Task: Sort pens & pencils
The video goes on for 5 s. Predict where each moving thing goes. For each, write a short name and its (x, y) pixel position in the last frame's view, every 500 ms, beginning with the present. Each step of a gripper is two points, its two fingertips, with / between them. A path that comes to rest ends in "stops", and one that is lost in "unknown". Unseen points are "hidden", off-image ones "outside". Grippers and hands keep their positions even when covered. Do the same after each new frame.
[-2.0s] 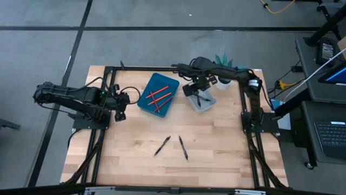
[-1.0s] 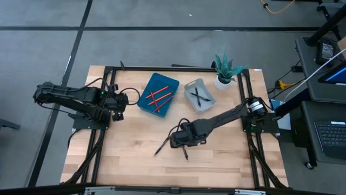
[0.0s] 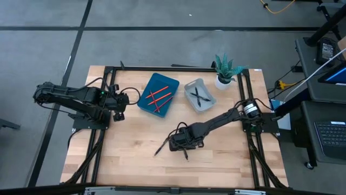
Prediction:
black pen: (183, 148) (183, 148) (184, 148) (185, 148) (188, 146) (194, 139) (197, 121) (201, 104) (203, 94) stops
robot's right gripper: (181, 150)/(185, 149) (181, 151)/(184, 151) (183, 151)/(184, 151) (185, 150)/(185, 149) (186, 148)/(187, 148) (195, 142)/(196, 141) (192, 122)/(193, 121) (200, 99)/(200, 98) (201, 95)/(201, 95) stops

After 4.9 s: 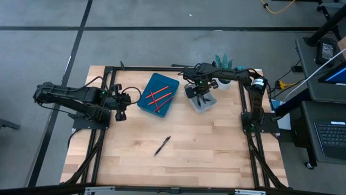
black pen: (162, 146) (162, 146) (162, 146) (162, 146) (162, 146) (162, 146) (163, 146) (163, 146) (163, 145) (165, 143) (169, 139)
robot's left gripper: (129, 101)/(129, 103) (130, 101)/(130, 103) (135, 112)/(135, 114) (149, 137)/(148, 139) (163, 140)/(164, 142) (163, 144)/(164, 145) (163, 143)/(164, 145) (163, 144)/(164, 145) (163, 144)/(163, 145) (166, 142)/(167, 143) (168, 143)/(168, 143)
robot's right gripper: (200, 95)/(202, 95) (198, 96)/(202, 95) (193, 104)/(197, 102) (185, 102)/(189, 100) (191, 91)/(194, 88) (200, 81)/(203, 78) (201, 81)/(204, 78) (201, 81)/(204, 78) (201, 81)/(204, 78) (201, 81)/(204, 78) (206, 74)/(209, 72)

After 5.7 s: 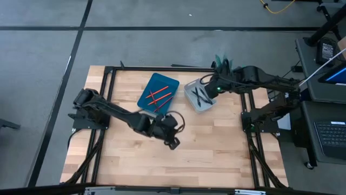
black pen: (174, 133) (176, 110) (172, 96) (168, 86) (169, 85) (171, 85) stops
robot's left gripper: (177, 131)/(177, 131) (180, 108)/(180, 109) (170, 92)/(170, 92) (168, 86)/(168, 86) (169, 86)/(169, 86) (171, 85)/(171, 86) (172, 86)/(172, 87) stops
robot's right gripper: (216, 81)/(219, 79) (199, 88)/(201, 87) (184, 86)/(187, 85) (180, 88)/(183, 86) (174, 85)/(177, 83) (174, 83)/(177, 81) (174, 82)/(177, 79) (174, 81)/(176, 79) stops

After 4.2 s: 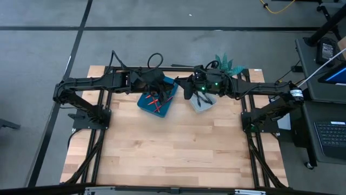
black pen: (172, 86) (172, 86) (174, 85) (186, 84) (198, 87) (197, 93) (197, 95) (197, 96) (197, 96) (196, 100) (195, 102)
robot's left gripper: (173, 86)/(173, 87) (173, 86)/(174, 87) (173, 85)/(174, 87) (168, 84)/(169, 85) (170, 84)/(171, 85) (169, 85)/(170, 87) (167, 82)/(167, 84) (167, 82)/(167, 83) (167, 82)/(167, 83) (167, 82)/(167, 83) (162, 78)/(163, 80)
robot's right gripper: (175, 80)/(176, 79) (175, 80)/(176, 79) (175, 80)/(176, 79) (185, 75)/(186, 75) (199, 81)/(199, 80) (196, 86)/(197, 86) (197, 88)/(198, 87) (198, 89)/(198, 88) (197, 91)/(198, 90) (195, 92)/(198, 89) (189, 95)/(193, 93)

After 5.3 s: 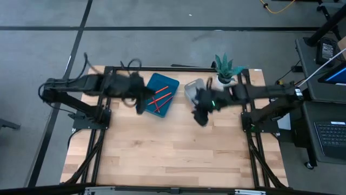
robot's left gripper: (156, 91)/(157, 93) (155, 115)/(156, 117) (154, 101)/(154, 102) (144, 91)/(144, 92) (151, 91)/(151, 92) (152, 85)/(152, 86) (147, 77)/(147, 78) (149, 89)/(149, 90) (154, 96)/(154, 97) (161, 97)/(161, 97) (162, 91)/(162, 91)
robot's right gripper: (191, 112)/(194, 107) (203, 129)/(205, 122) (225, 120)/(228, 115) (231, 103)/(233, 98) (235, 91)/(239, 87) (246, 78)/(250, 75) (258, 65)/(261, 61) (249, 75)/(252, 73) (235, 90)/(238, 88) (246, 81)/(250, 81) (247, 80)/(252, 81)

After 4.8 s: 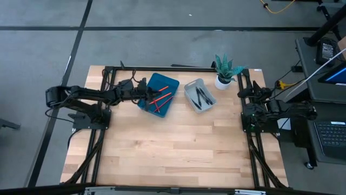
robot's left gripper: (162, 93)/(162, 93) (156, 93)/(156, 93) (155, 97)/(155, 98) (151, 99)/(151, 99) (137, 102)/(137, 102) stops
robot's right gripper: (249, 80)/(253, 80) (246, 80)/(251, 81) (233, 92)/(237, 92) (227, 107)/(231, 106) (227, 109)/(230, 108) (227, 109)/(230, 108) (228, 102)/(232, 101) (230, 94)/(234, 93) (227, 91)/(231, 89) (232, 88)/(237, 86) (234, 84)/(239, 83)

